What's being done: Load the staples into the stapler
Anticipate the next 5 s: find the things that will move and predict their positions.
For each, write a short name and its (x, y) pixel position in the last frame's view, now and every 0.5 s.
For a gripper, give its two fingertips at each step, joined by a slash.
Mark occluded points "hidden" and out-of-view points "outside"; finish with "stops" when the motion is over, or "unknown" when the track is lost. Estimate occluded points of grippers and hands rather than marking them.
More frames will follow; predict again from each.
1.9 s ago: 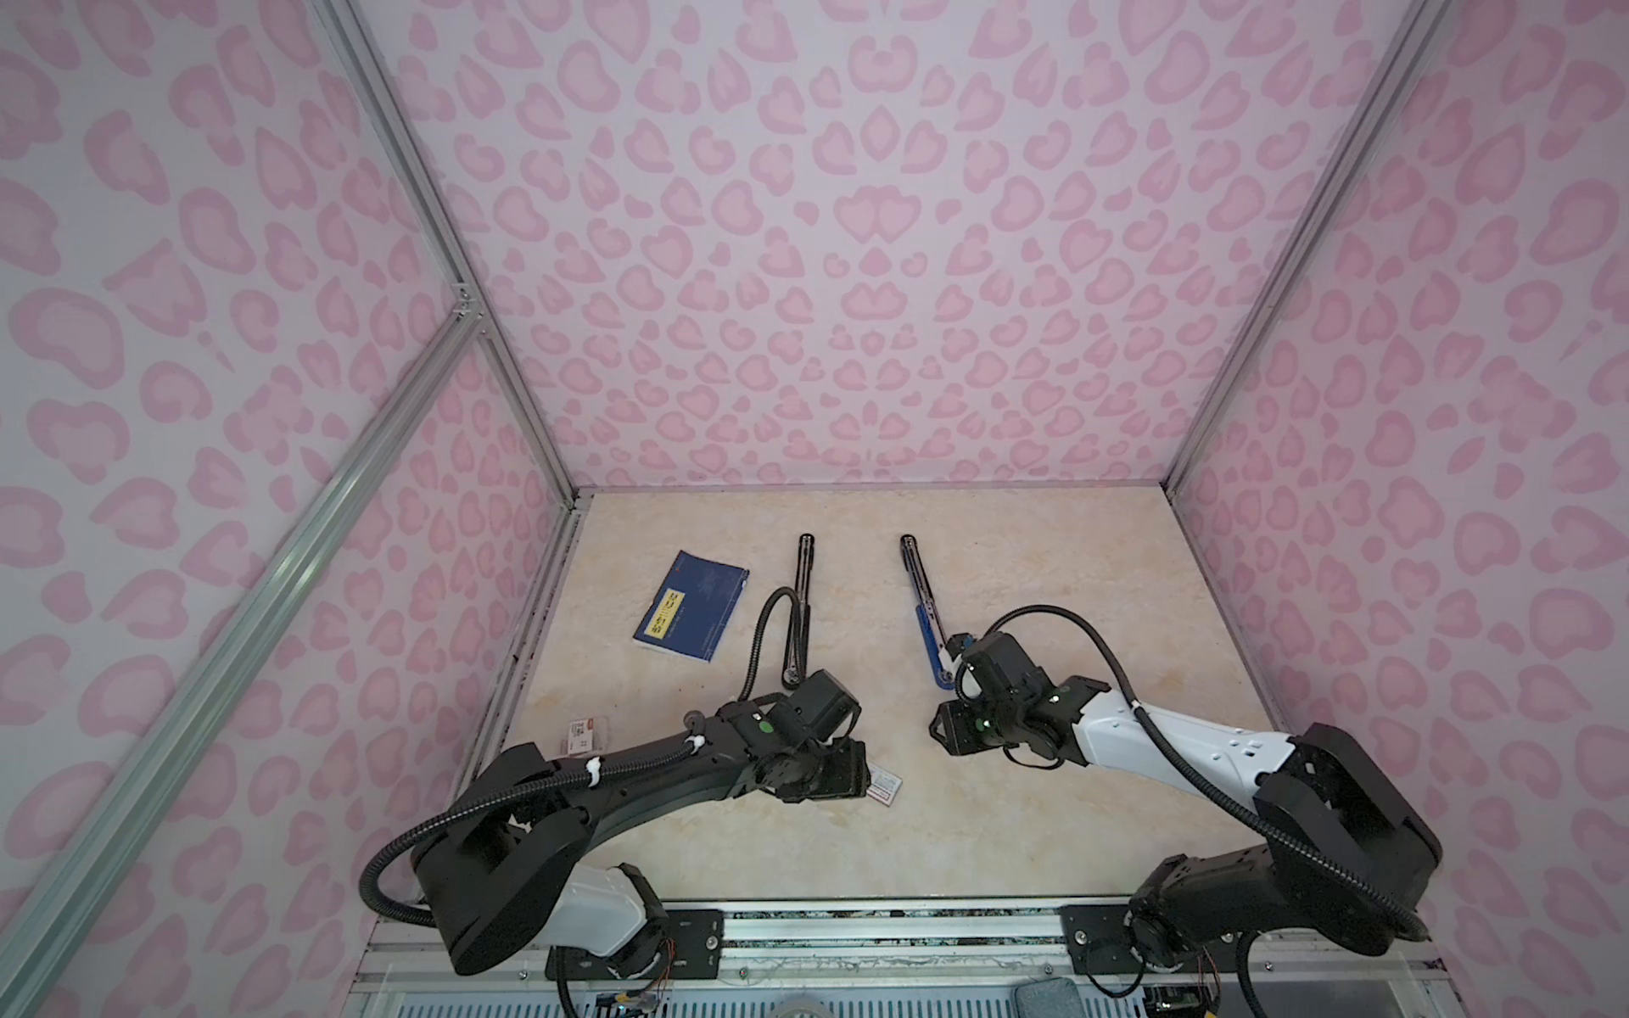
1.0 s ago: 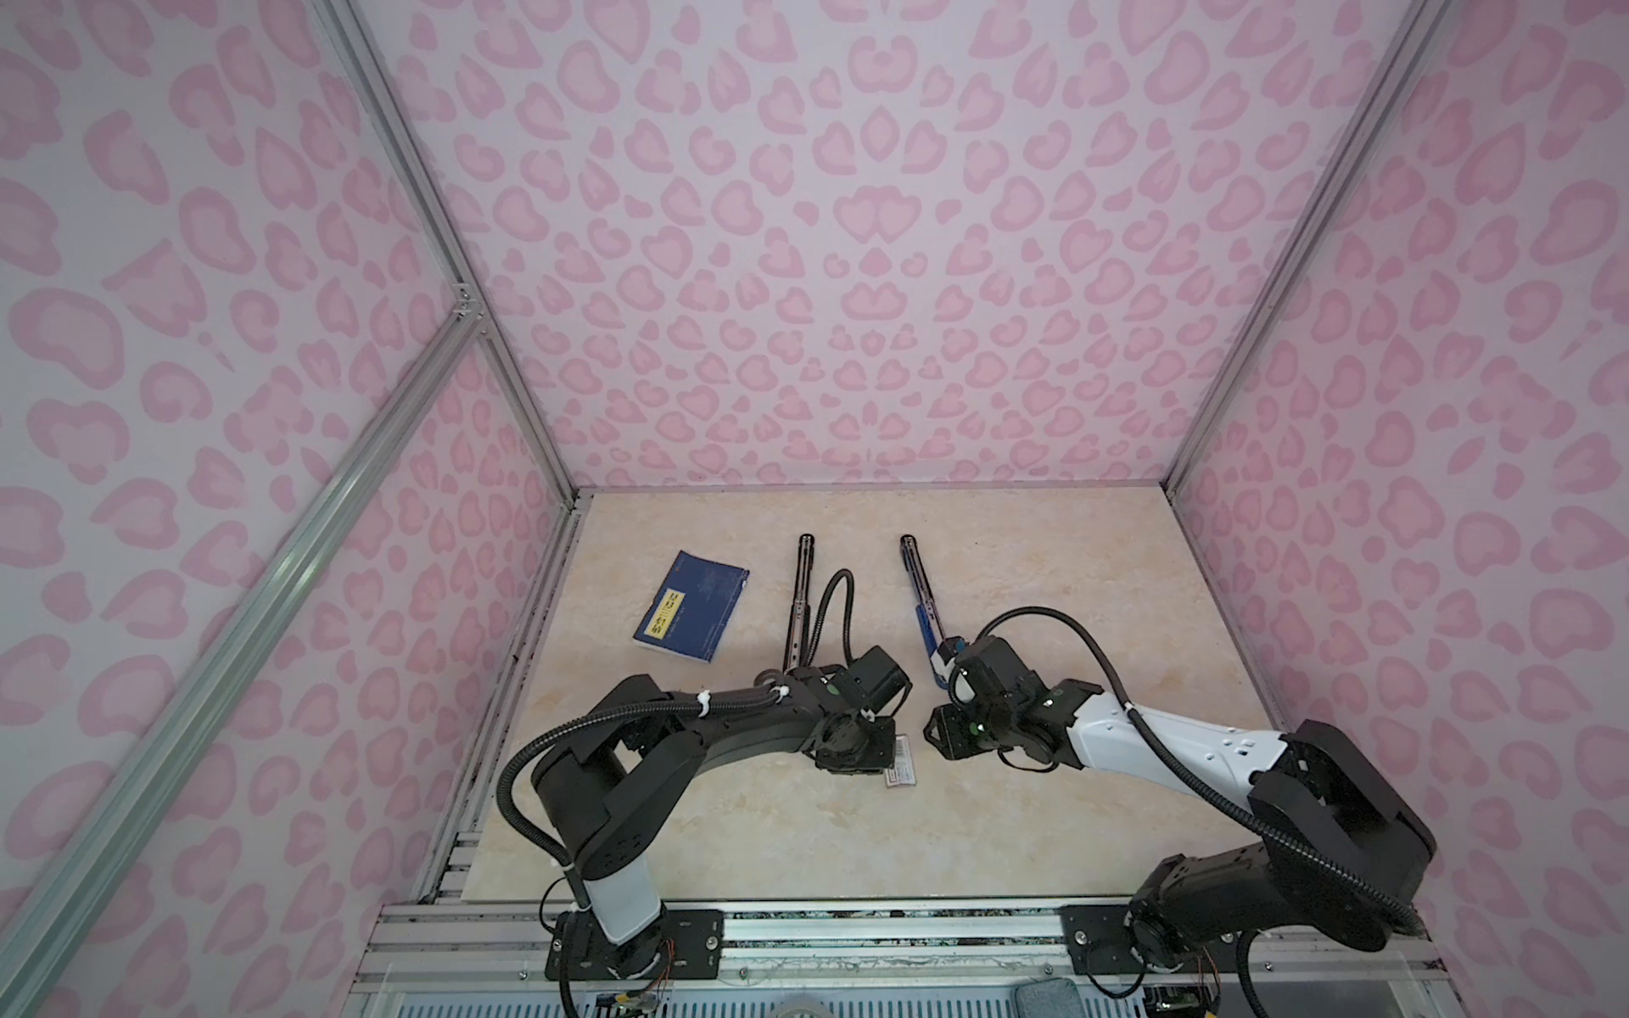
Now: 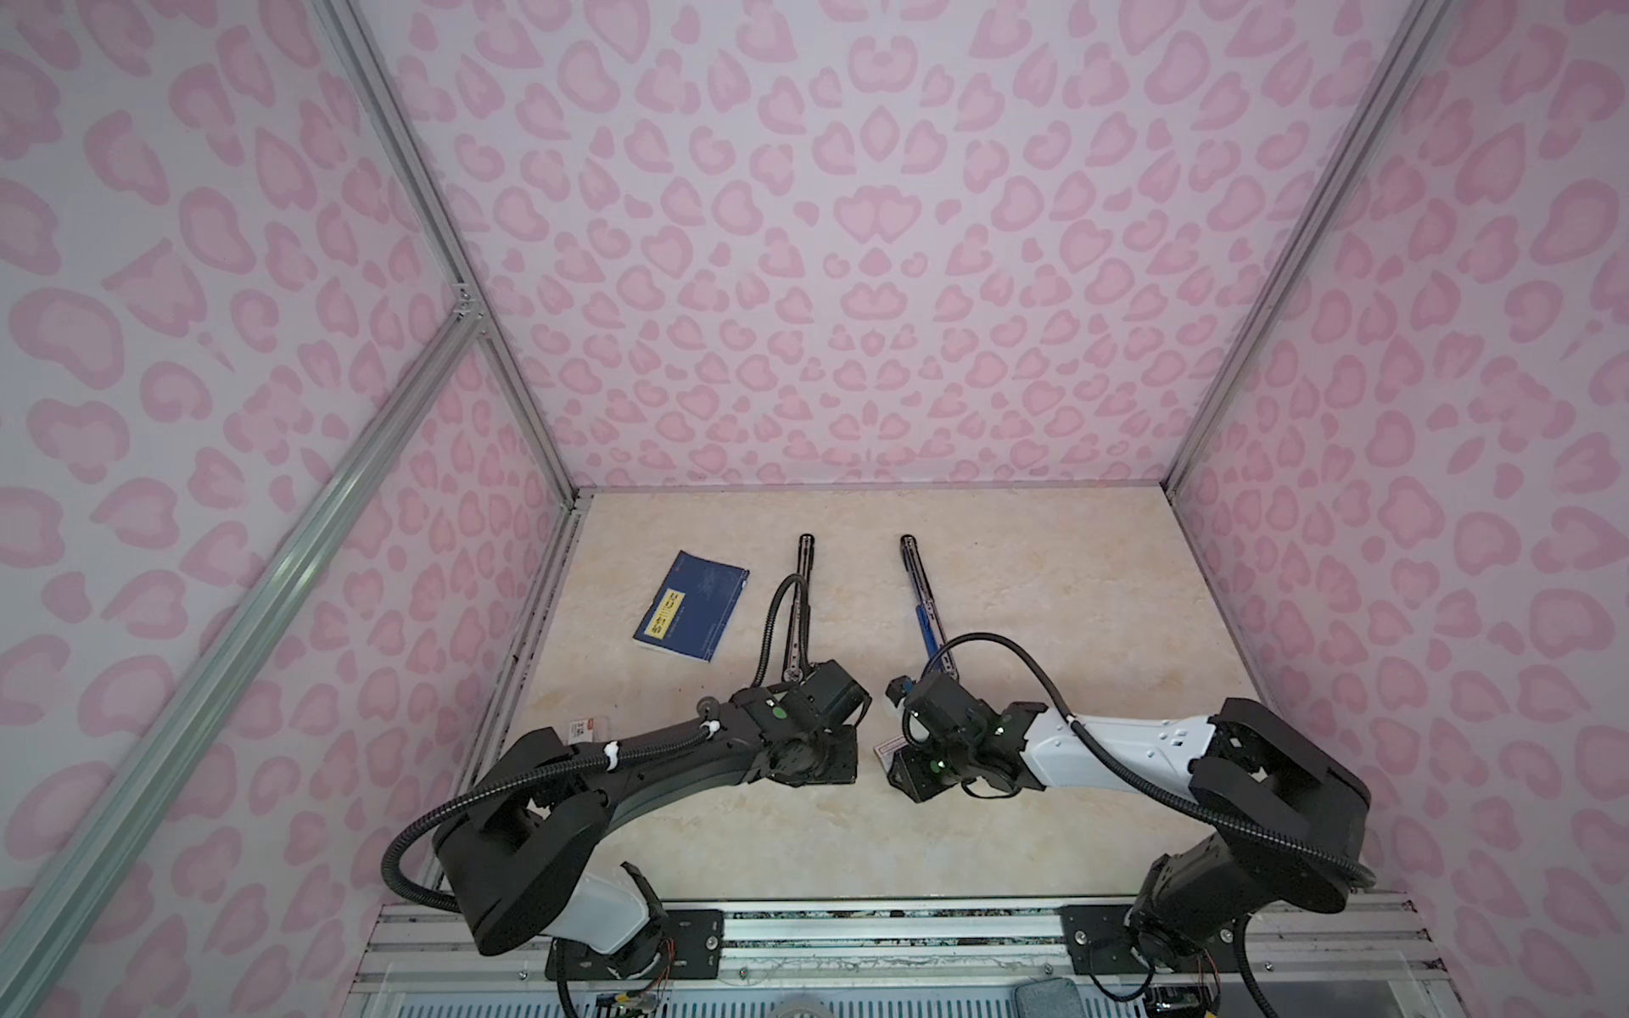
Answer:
robot's left gripper: (824, 765)/(853, 764) (863, 759)/(896, 758) (884, 762)/(896, 761) (875, 751)/(893, 750) (882, 751)/(895, 750) (887, 748)/(888, 748) (881, 748)/(882, 748) (878, 748)/(879, 748) (870, 744)/(884, 742) (864, 744)/(881, 742) (850, 752)/(874, 748)
robot's right gripper: (891, 780)/(907, 772) (931, 758)/(949, 751) (945, 755)/(963, 751) (942, 755)/(959, 751) (940, 753)/(957, 750) (938, 753)/(956, 750) (926, 753)/(945, 750) (932, 750)/(947, 747) (942, 746)/(959, 742) (938, 751)/(955, 747) (927, 750)/(944, 745)

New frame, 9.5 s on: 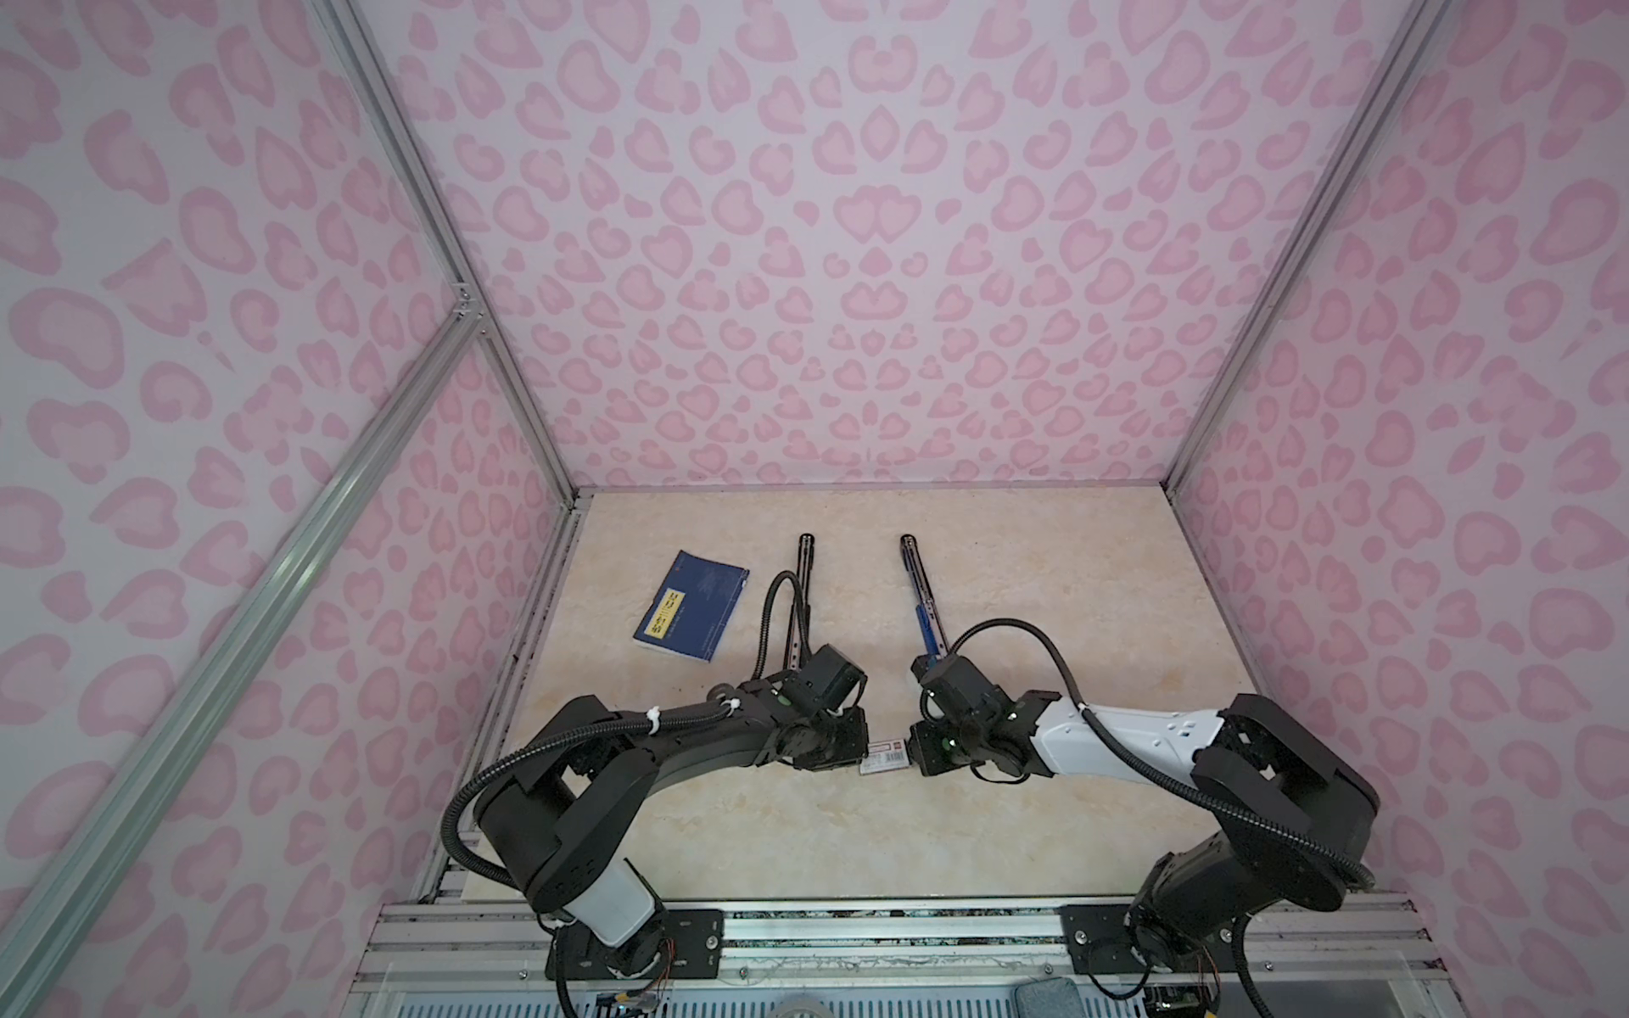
robot's right gripper: (909, 751)/(919, 748) (913, 750)/(916, 749) (912, 751)/(918, 749) (913, 746)/(925, 743) (912, 746)/(927, 742) (913, 749)/(922, 747) (920, 749)/(920, 749) (930, 750)/(930, 750) (933, 750)/(933, 750) (930, 751)/(931, 751) (945, 746)/(946, 746)

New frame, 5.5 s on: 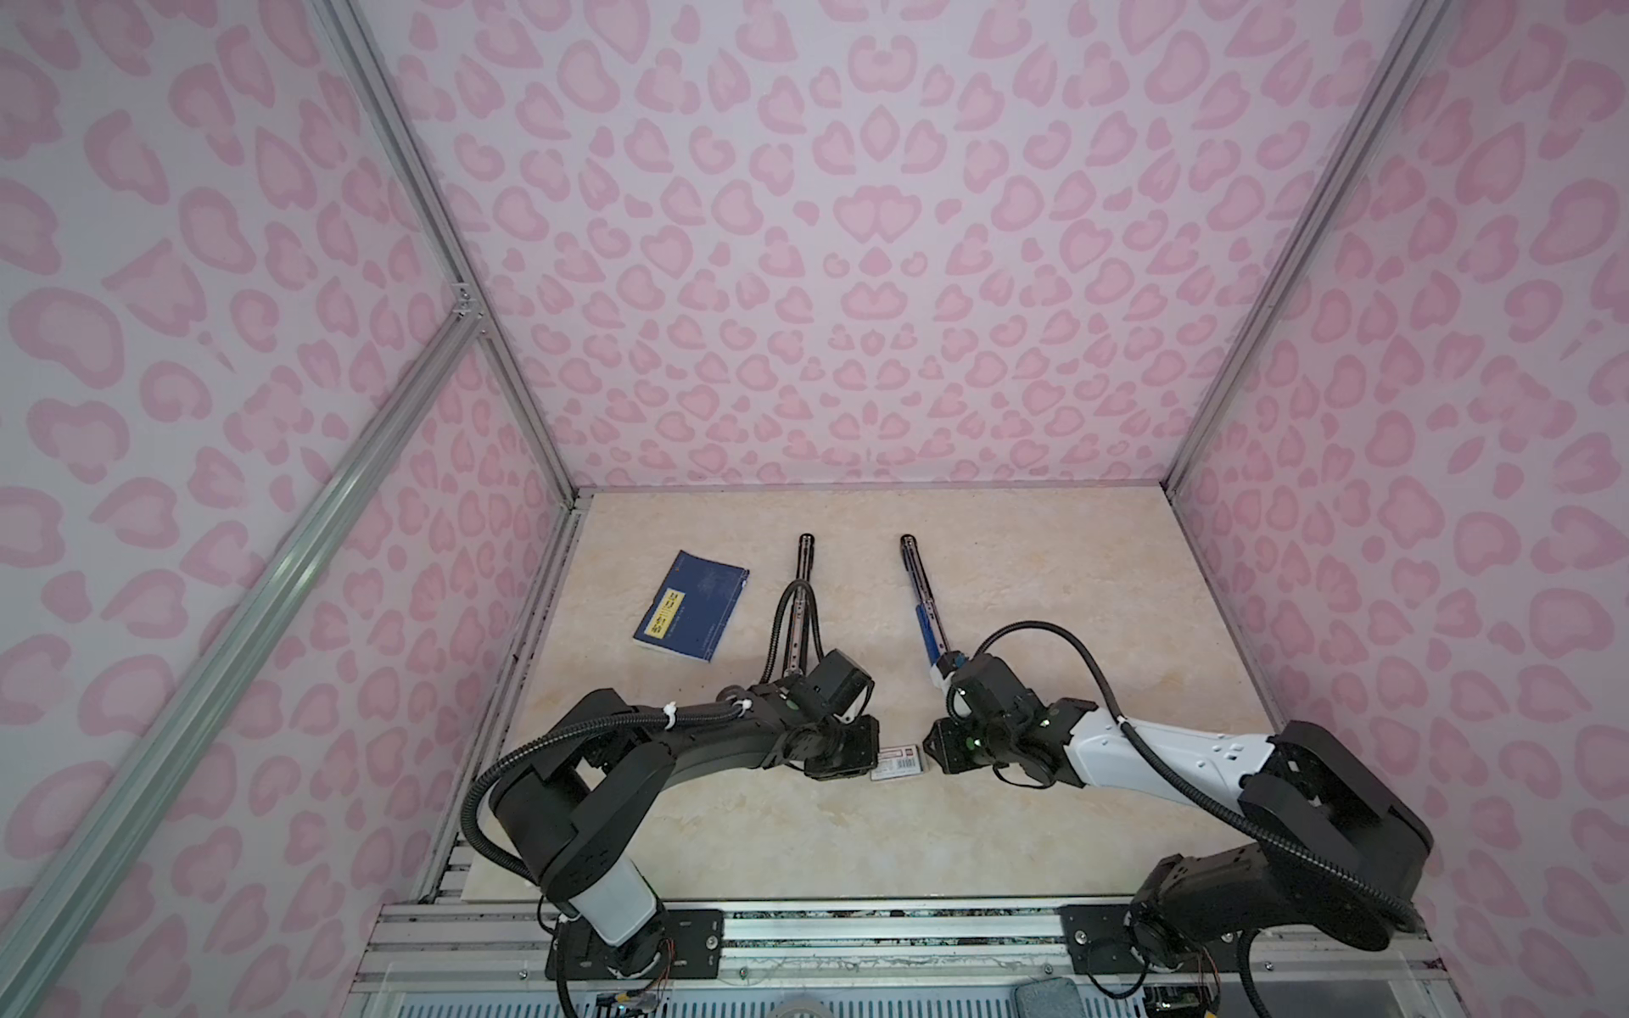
robot's right gripper: (925, 746)/(938, 744) (931, 752)/(931, 752) (939, 749)/(940, 748) (942, 751)/(943, 751) (939, 750)/(940, 750) (935, 749)/(935, 749) (944, 747)/(944, 747) stops

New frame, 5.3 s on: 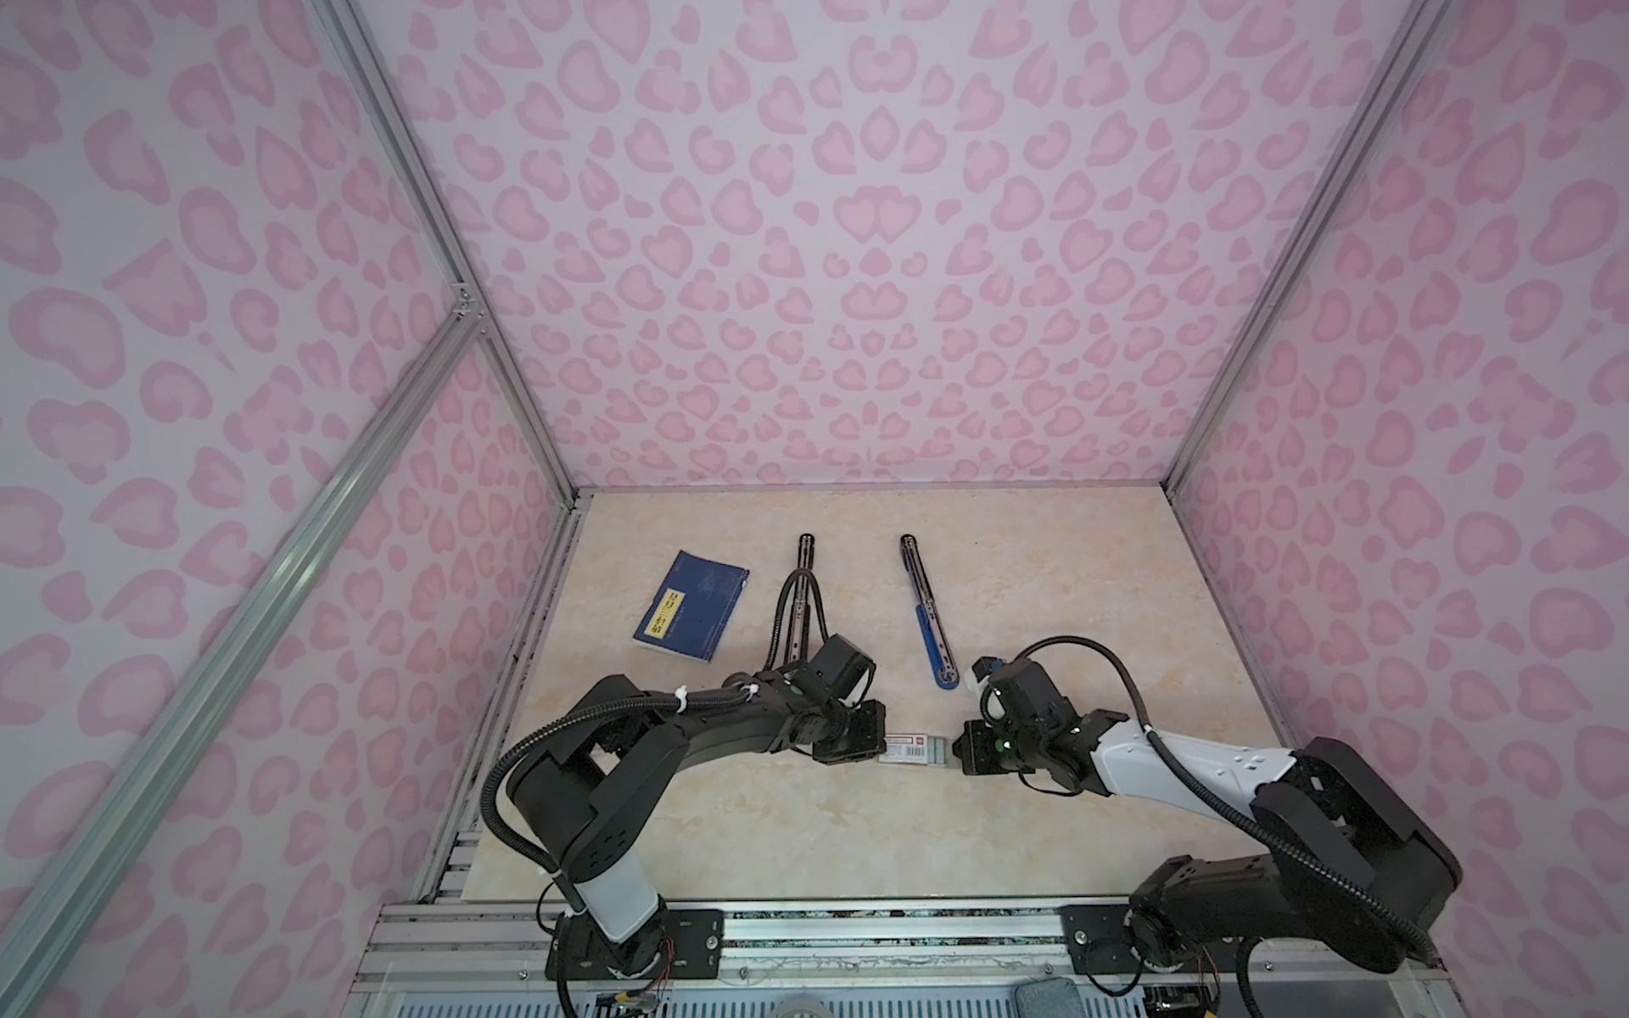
robot's left gripper: (881, 747)/(883, 747) (872, 747)/(873, 747) (873, 747)/(874, 747) (872, 747)/(874, 747) (875, 747)/(876, 746) (867, 749)/(881, 747) (876, 750)/(877, 750) (867, 751)/(872, 751) (872, 698)/(914, 718) (884, 710)/(900, 755) (899, 720)/(906, 762)

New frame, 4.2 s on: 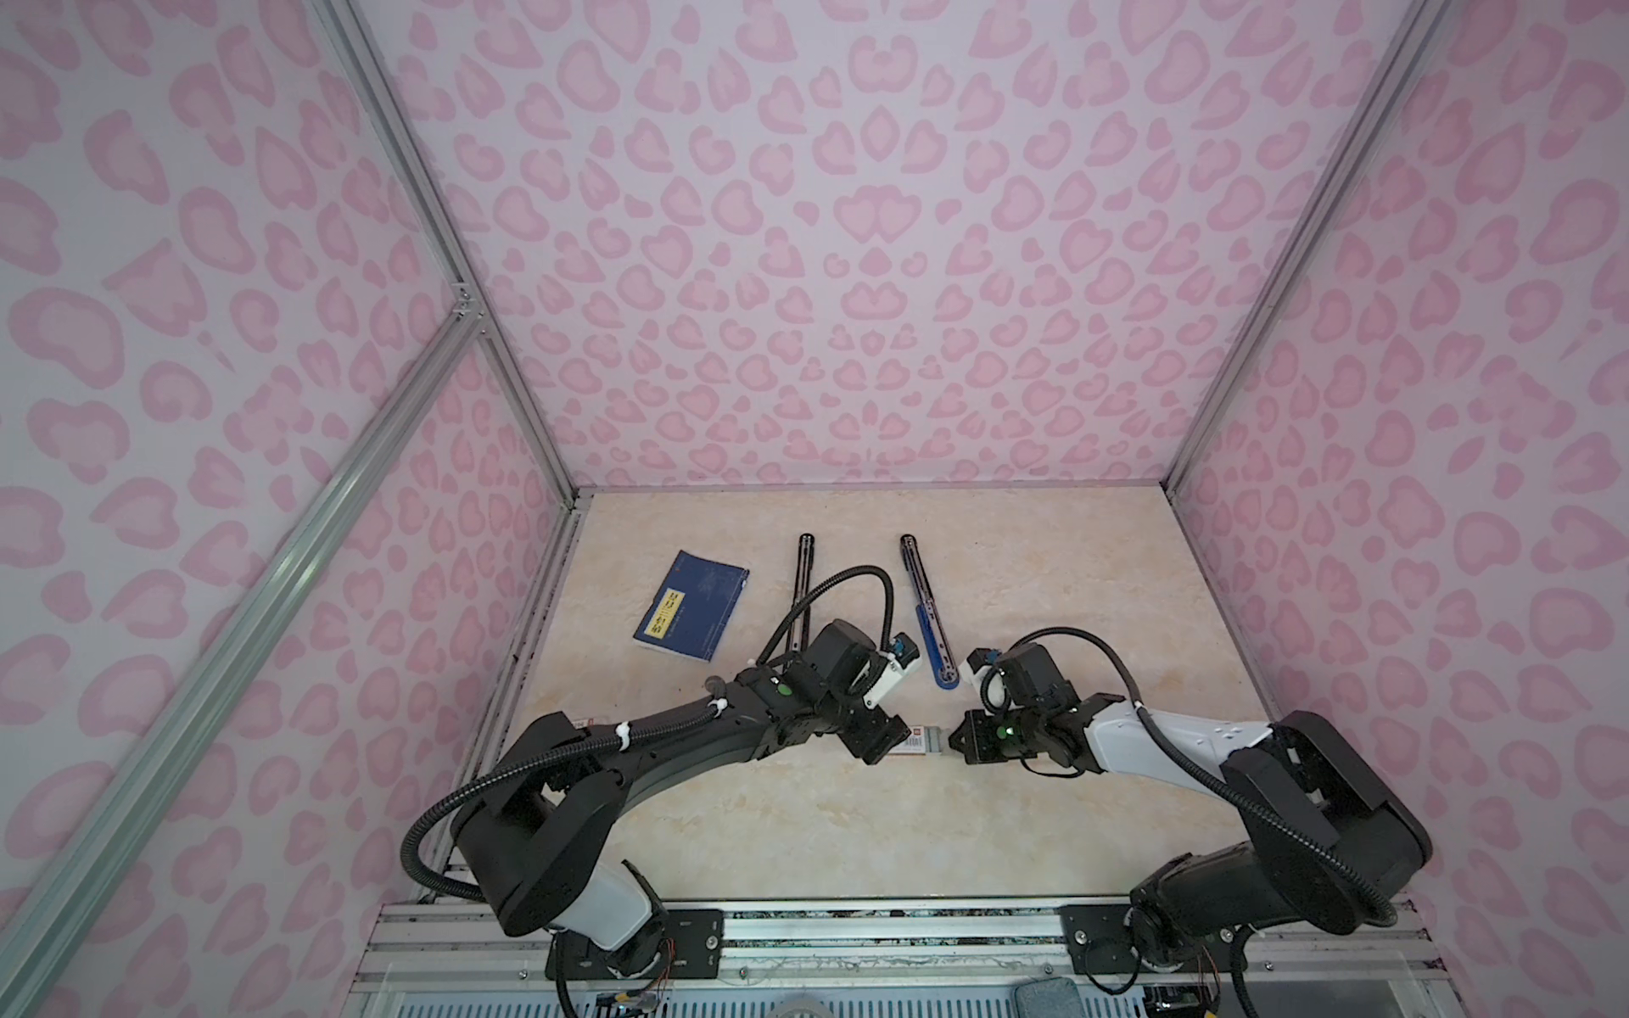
robot's left gripper: (876, 697)/(908, 735) (896, 709)/(907, 754) (896, 731)/(902, 770) (898, 734)/(902, 763) (896, 736)/(900, 757) (892, 735)/(896, 757) (891, 735)/(896, 758) (891, 735)/(896, 758) (889, 721)/(896, 754) (902, 722)/(909, 757) (907, 738)/(912, 771)
robot's right gripper: (952, 744)/(953, 744) (952, 746)/(952, 746) (949, 745)/(950, 745) (962, 744)/(963, 744) (969, 744)/(970, 744) (981, 744)/(988, 744) (949, 733)/(961, 734) (970, 736)/(970, 736) (972, 736)/(972, 737) (955, 742)/(956, 742) (952, 742)/(953, 742)

